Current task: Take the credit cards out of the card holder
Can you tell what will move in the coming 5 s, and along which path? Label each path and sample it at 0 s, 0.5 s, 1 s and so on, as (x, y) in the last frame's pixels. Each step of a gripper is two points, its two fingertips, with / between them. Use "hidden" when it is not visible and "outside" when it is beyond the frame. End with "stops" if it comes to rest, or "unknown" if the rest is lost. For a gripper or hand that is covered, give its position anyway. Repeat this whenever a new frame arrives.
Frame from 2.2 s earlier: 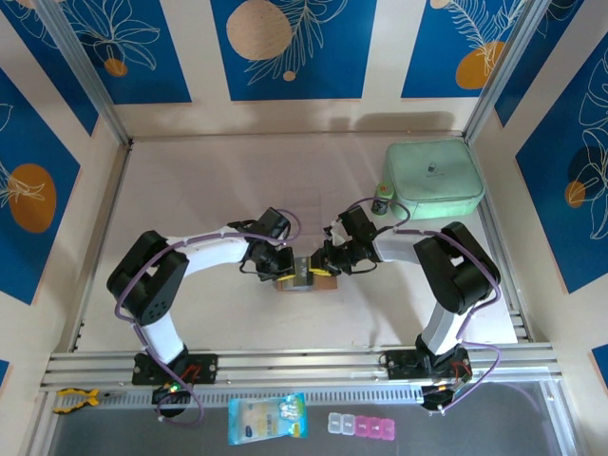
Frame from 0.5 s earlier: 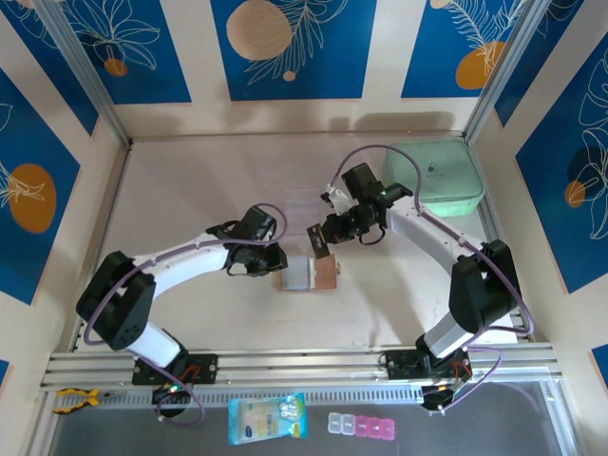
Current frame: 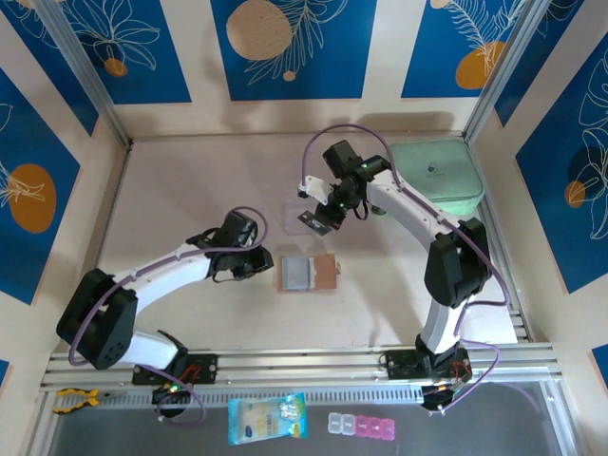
black credit card: (314, 223) (311, 210) (311, 217) (311, 224) (310, 227) stops
robot's left gripper: (264, 267)/(269, 264) (260, 264)/(265, 261) (256, 266)/(261, 263) (254, 267)/(259, 264) (254, 266)/(259, 263) (254, 266)/(259, 263) (256, 268)/(262, 265) (257, 267)/(263, 264) (262, 267)/(267, 264) (270, 271)/(275, 268) (279, 277)/(281, 276)
robot's right gripper: (320, 220)/(320, 220) (315, 207)/(315, 207) (311, 205)/(311, 205) (313, 216)/(313, 216) (312, 226)/(312, 226) (310, 226)/(310, 223) (312, 212)/(313, 209) (312, 221)/(313, 215) (308, 213)/(310, 207) (303, 239)/(308, 237) (298, 261)/(303, 262)

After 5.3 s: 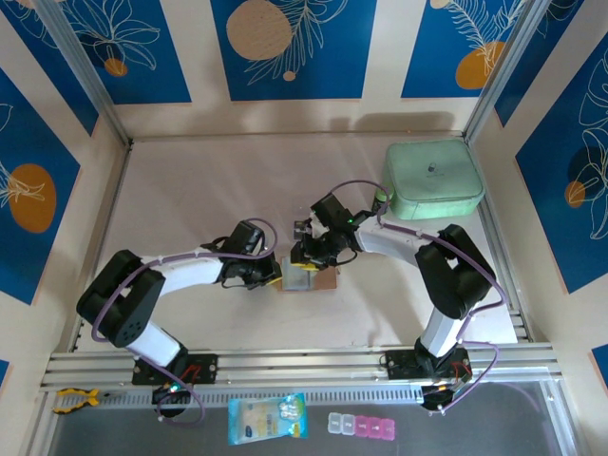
robot's left gripper: (280, 277)/(281, 277) (279, 280)/(280, 279) (278, 281)/(279, 280) (278, 281)/(279, 280) (277, 279)/(279, 279) (284, 270)/(286, 269) (292, 270)/(293, 269) (290, 270)/(292, 270) (287, 273)/(288, 272) (287, 272)/(288, 272) (292, 270)/(293, 270)
robot's right gripper: (294, 263)/(302, 266) (294, 267)/(303, 270) (292, 269)/(301, 272) (298, 272)/(307, 273) (303, 270)/(313, 272) (304, 272)/(314, 274) (305, 272)/(314, 274) (306, 273)/(314, 275) stops

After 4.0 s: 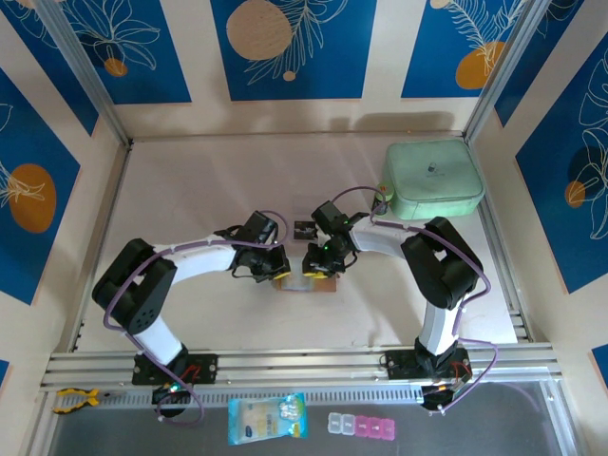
robot's left gripper: (287, 273)/(288, 272) (287, 272)/(288, 272) (292, 270)/(293, 270) (294, 273)/(296, 272) (304, 264)/(306, 263) (318, 268)/(320, 267) (321, 271)/(323, 270) (303, 261)/(305, 260) (285, 272)/(288, 270) stops
robot's right gripper: (308, 274)/(314, 275) (311, 274)/(315, 275) (310, 274)/(314, 275) (310, 273)/(315, 275) (317, 268)/(324, 270) (331, 261)/(339, 263) (339, 267)/(348, 269) (332, 262)/(341, 265) (316, 263)/(325, 265) (310, 266)/(318, 268) (307, 266)/(314, 268)

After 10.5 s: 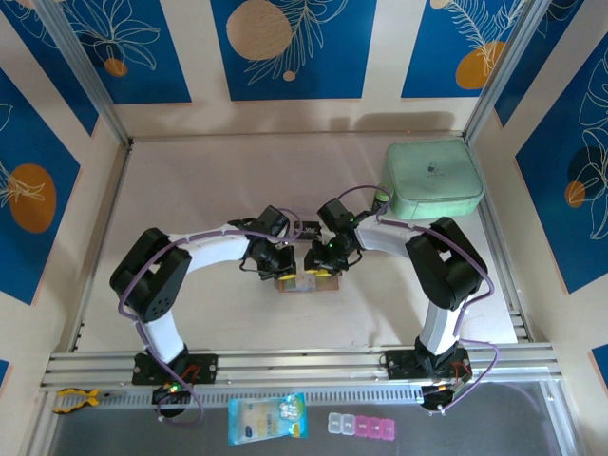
white credit card: (306, 274) (306, 273) (306, 273) (312, 271) (318, 269) (323, 251) (328, 229) (323, 219) (316, 214) (311, 210) (311, 212)
robot's left gripper: (293, 276)/(294, 276) (293, 276)/(294, 276) (293, 276)/(294, 276) (293, 276)/(294, 276) (293, 276)/(294, 276) (293, 275)/(294, 275) (286, 270)/(288, 269) (280, 265)/(282, 265) (276, 267)/(277, 266) (269, 269)/(271, 268) (269, 269)/(270, 269)
robot's right gripper: (309, 271)/(317, 273) (309, 272)/(316, 274) (309, 270)/(313, 271) (312, 269)/(313, 269) (320, 266)/(321, 266) (325, 257)/(325, 257) (332, 225)/(332, 225) (323, 208)/(323, 208) (316, 201)/(316, 201) (317, 213)/(317, 213) (319, 207)/(320, 204)

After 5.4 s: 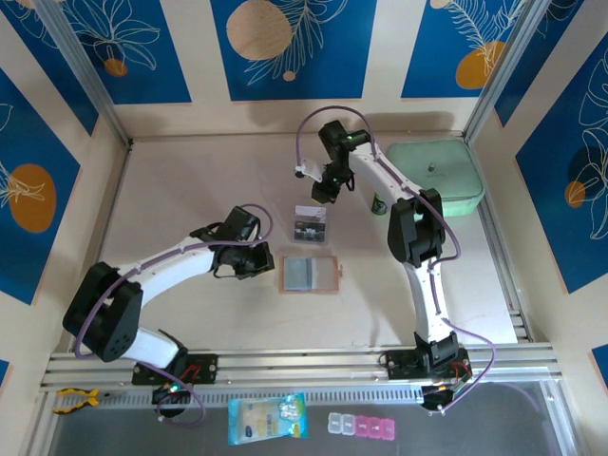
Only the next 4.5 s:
robot's left gripper: (269, 268)/(271, 268) (270, 268)/(272, 267) (270, 268)/(271, 268) (272, 270)/(274, 269) (281, 268)/(282, 268) (284, 275)/(285, 275) (282, 275)/(283, 275) stops
robot's right gripper: (317, 200)/(317, 199) (314, 201)/(315, 199) (316, 209)/(317, 206) (316, 208)/(317, 205) (313, 225)/(315, 225) (307, 254)/(313, 255) (295, 265)/(302, 267) (291, 268)/(300, 270) (291, 274)/(299, 276) (296, 272)/(305, 274)

